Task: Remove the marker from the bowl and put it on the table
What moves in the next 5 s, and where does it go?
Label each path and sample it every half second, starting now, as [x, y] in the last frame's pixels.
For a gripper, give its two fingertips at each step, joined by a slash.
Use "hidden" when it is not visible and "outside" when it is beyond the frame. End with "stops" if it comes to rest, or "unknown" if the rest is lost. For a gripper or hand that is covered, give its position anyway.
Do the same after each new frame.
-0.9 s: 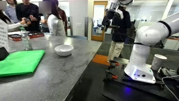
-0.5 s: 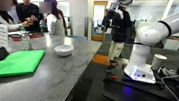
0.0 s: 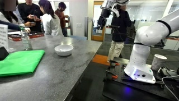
black and white marker: [64, 51] [64, 51] [64, 51] [64, 51] [64, 51] [64, 51] [65, 51] [65, 50] [65, 45] [72, 37] [81, 38]
gripper: [101, 30]/[98, 29] [86, 32]/[81, 33] [75, 37]/[69, 38] [72, 42]/[65, 45] [71, 47]/[65, 50] [68, 50]/[63, 52] [66, 51]/[65, 51] [66, 52]/[65, 53] [65, 46]/[64, 46] [73, 36]/[72, 36] [83, 39]/[82, 39]

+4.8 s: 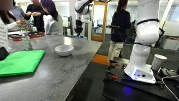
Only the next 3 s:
black and white marker: [79, 36] [84, 42] [84, 45] [83, 47] stops
gripper: [79, 36]/[78, 36] [85, 43]/[85, 43] [83, 45]/[82, 46] [84, 48]/[83, 48] [85, 48]/[82, 49] [86, 41]/[81, 43] [87, 35]/[82, 36]

